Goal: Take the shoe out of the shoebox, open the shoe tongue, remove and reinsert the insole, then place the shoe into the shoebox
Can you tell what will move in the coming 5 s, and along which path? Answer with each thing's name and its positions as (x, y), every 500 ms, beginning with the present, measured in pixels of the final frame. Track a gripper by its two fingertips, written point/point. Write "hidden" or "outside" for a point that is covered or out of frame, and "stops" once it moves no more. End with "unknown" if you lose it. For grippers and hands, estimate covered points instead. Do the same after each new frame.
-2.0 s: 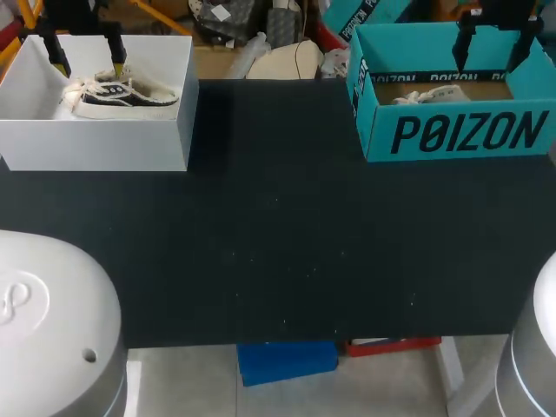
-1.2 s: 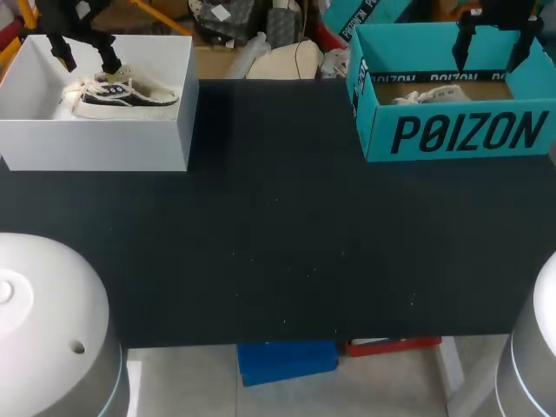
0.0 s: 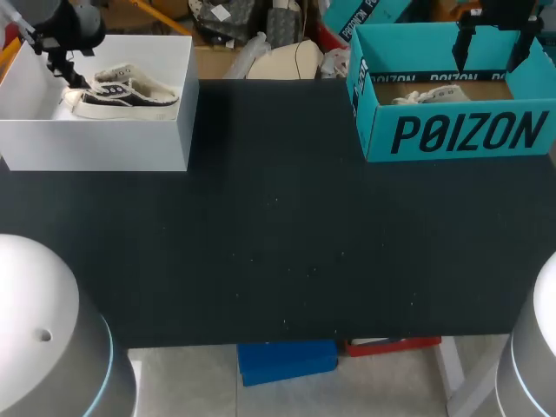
black and white canvas shoe: (122, 94) (122, 94) (122, 94) (122, 94) (121, 90) (121, 69) (149, 62) (207, 113) (246, 180) (261, 209) (267, 217)
robot's left gripper: (90, 57)/(87, 86) (112, 67)/(101, 90) (128, 83)/(124, 94) (127, 101)/(125, 108) (129, 106)/(129, 106) (120, 73)/(120, 74) (149, 58)/(149, 59) (224, 111)/(224, 112) (259, 197)/(259, 198) (272, 227)/(272, 228) (283, 237)/(282, 243)

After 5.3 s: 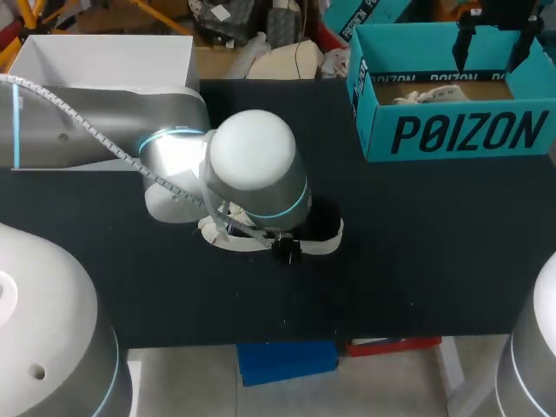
robot's left gripper: (301, 228)/(299, 253) (280, 186)/(279, 230) (214, 173)/(209, 215) (195, 168)/(187, 211) stops
robot's right gripper: (461, 72)/(505, 71) (461, 72)/(505, 71) (461, 72)/(505, 71) (461, 72)/(505, 71) (456, 72)/(499, 71) (376, 103)/(414, 89) (338, 144)/(360, 118) (333, 168)/(332, 132) (331, 191)/(322, 154) (327, 214)/(327, 175) (321, 227)/(323, 189)

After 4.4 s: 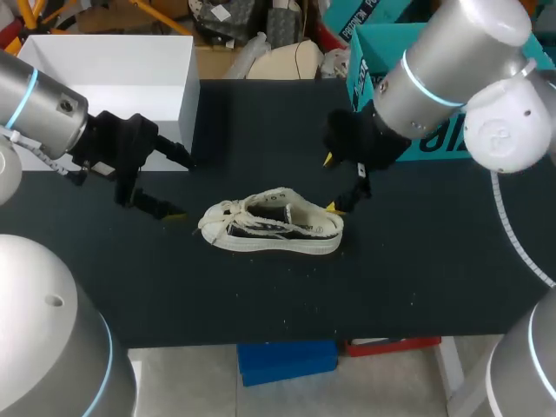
robot's left gripper: (194, 169)/(186, 212) (194, 169)/(186, 212) (194, 169)/(186, 212) (194, 169)/(186, 212) (194, 169)/(186, 212) (194, 169)/(186, 212) (192, 164)/(187, 206) (211, 171)/(220, 209) (209, 165)/(223, 199) (225, 173)/(257, 198) (223, 178)/(268, 192)
robot's right gripper: (328, 211)/(327, 172) (323, 226)/(324, 187) (317, 237)/(320, 199) (317, 246)/(322, 210) (316, 247)/(321, 212) (314, 250)/(319, 215) stops

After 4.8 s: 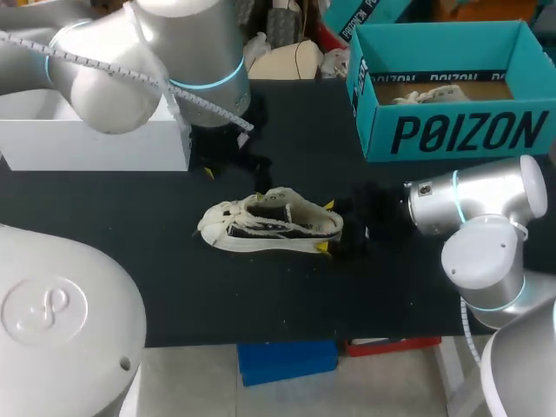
robot's left gripper: (220, 175)/(260, 194) (238, 187)/(285, 193) (252, 197)/(296, 208) (251, 207)/(292, 221) (260, 215)/(279, 224) (275, 212)/(275, 213) (257, 198)/(258, 198) (207, 198)/(227, 204) (176, 206)/(219, 214) (183, 205)/(226, 213) (232, 174)/(264, 186)

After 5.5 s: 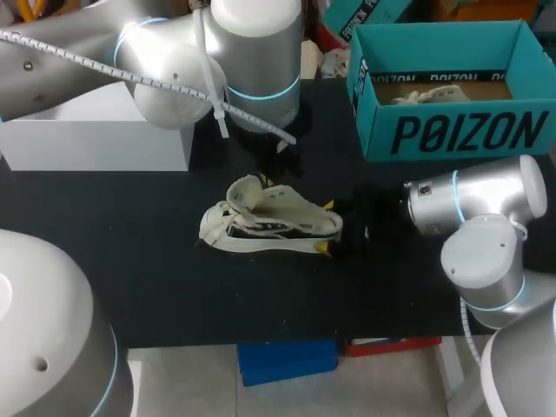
robot's left gripper: (272, 181)/(272, 182) (270, 191)/(270, 191) (271, 202)/(271, 202) (277, 199)/(277, 199) (282, 211)/(282, 211) (285, 225)/(285, 225) (285, 236)/(285, 236) (285, 241)/(285, 241) (285, 238)/(285, 244) (279, 234)/(280, 244) (278, 232)/(278, 245)

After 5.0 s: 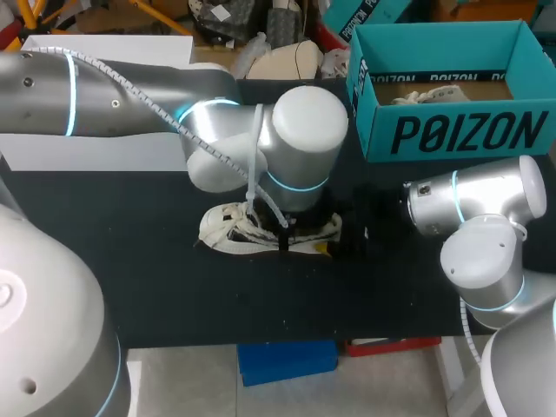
blue-bottomed insole: hidden hidden hidden hidden hidden (279, 225) (283, 224) (291, 222) (309, 211) (330, 195) (342, 185)
robot's left gripper: (278, 232)/(278, 245) (276, 226)/(277, 239) (279, 233)/(279, 237) (280, 230)/(281, 233) (283, 221)/(284, 223) (295, 224)/(294, 231) (306, 216)/(304, 232) (326, 215)/(323, 228) (324, 219)/(323, 222) (343, 197)/(343, 201) (371, 154)/(371, 158)

